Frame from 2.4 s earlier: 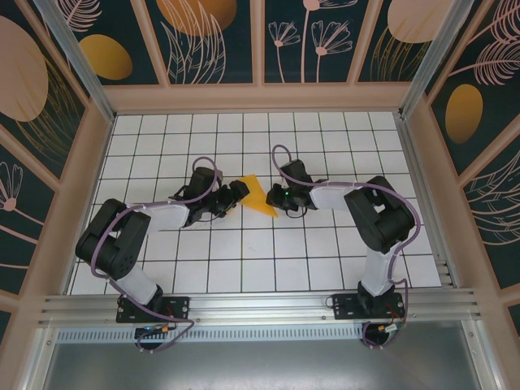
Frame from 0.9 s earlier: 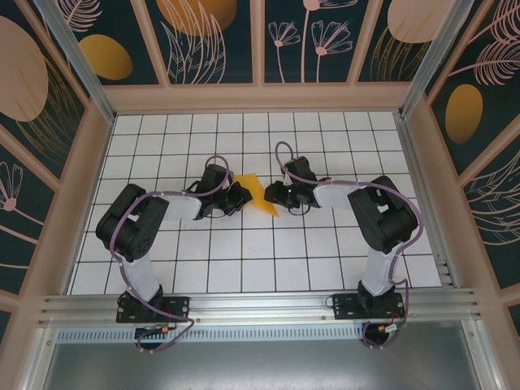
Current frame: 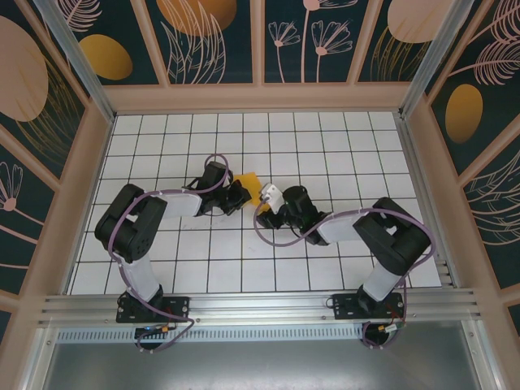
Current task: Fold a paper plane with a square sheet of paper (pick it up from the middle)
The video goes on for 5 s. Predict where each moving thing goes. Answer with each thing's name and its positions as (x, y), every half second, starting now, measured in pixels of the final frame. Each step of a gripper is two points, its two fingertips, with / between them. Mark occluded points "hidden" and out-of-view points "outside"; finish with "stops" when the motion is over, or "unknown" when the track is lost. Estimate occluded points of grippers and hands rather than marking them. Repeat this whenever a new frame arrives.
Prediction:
orange folded paper: (247, 194) (244, 192) (240, 194) (237, 196) (235, 197) (234, 197) (236, 197) stops
robot's left gripper: (250, 199)/(251, 199) (251, 197)/(252, 196) (250, 199)/(251, 199) (243, 199)/(248, 194) (220, 192)/(227, 184) (218, 203)/(225, 195) (228, 199)/(232, 195) (238, 197)/(241, 195) (241, 200)/(243, 199) stops
robot's right gripper: (257, 212)/(268, 199) (256, 211)/(263, 200) (254, 206)/(256, 202) (253, 207)/(254, 207) (246, 207)/(247, 207) (243, 208)/(243, 208) (246, 206)/(246, 206) stops

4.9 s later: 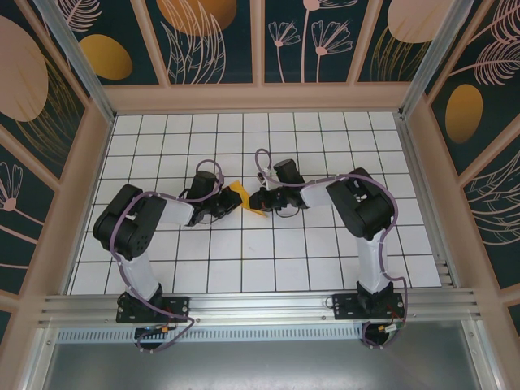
robot's right gripper: (248, 206)/(249, 206) (251, 205)/(253, 206) (253, 208)/(253, 208) (254, 211)/(254, 211) (254, 211)/(254, 211) (254, 210)/(255, 210) (257, 213)/(260, 213) stops

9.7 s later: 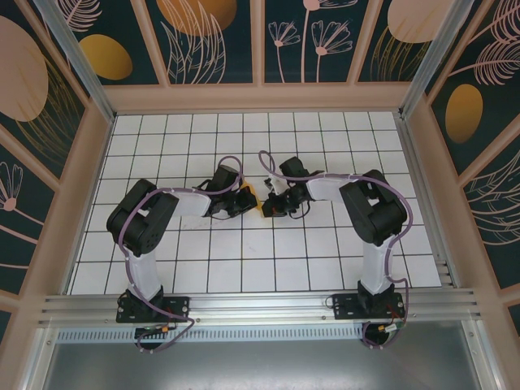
robot's left gripper: (255, 205)/(255, 205) (255, 205)/(255, 204) (255, 205)/(255, 204) (255, 205)/(255, 204) (255, 204)/(255, 204) (255, 204)/(255, 204) (255, 204)/(256, 203) (247, 192)/(249, 192) (253, 190)/(255, 190) (251, 195)/(253, 194) (248, 195)/(250, 194)

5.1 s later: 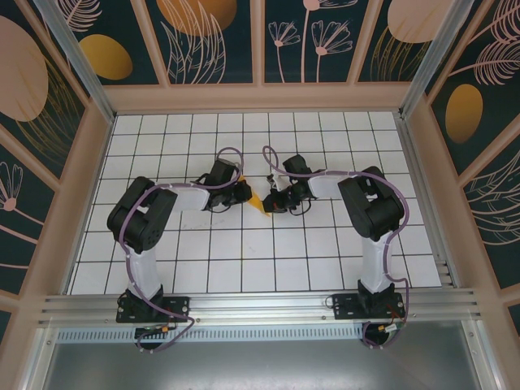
robot's left gripper: (247, 194)/(249, 194) (236, 189)/(237, 188) (222, 185)/(224, 183) (236, 183)/(238, 182) (256, 203)/(257, 203) (256, 203)/(257, 203) (241, 198)/(241, 198) (228, 180)/(229, 180) (259, 195)/(259, 195) (255, 197)/(255, 197) (238, 189)/(238, 189)

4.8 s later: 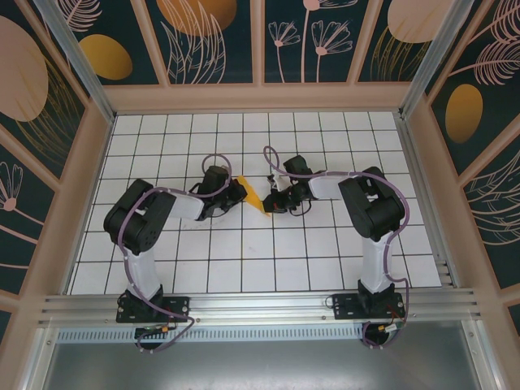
orange folded paper: (244, 192) (244, 192) (244, 192) (245, 192) (245, 192) (245, 192) (260, 187) (275, 182) (281, 183) (271, 190) (269, 193)
robot's left gripper: (244, 193)/(244, 192) (232, 186)/(233, 186) (214, 184)/(215, 183) (216, 176)/(223, 172) (217, 183)/(232, 175) (206, 187)/(220, 178) (198, 186)/(215, 175) (197, 189)/(215, 176) (204, 191)/(221, 178) (208, 192)/(224, 180) (217, 190)/(230, 180)
robot's right gripper: (265, 212)/(265, 212) (265, 212)/(265, 212) (264, 211)/(264, 211) (264, 186)/(274, 186) (258, 187)/(265, 188) (252, 193)/(255, 193) (255, 188)/(256, 188) (282, 165)/(282, 165) (278, 184)/(278, 184) (263, 192)/(266, 191) (257, 196)/(262, 195)

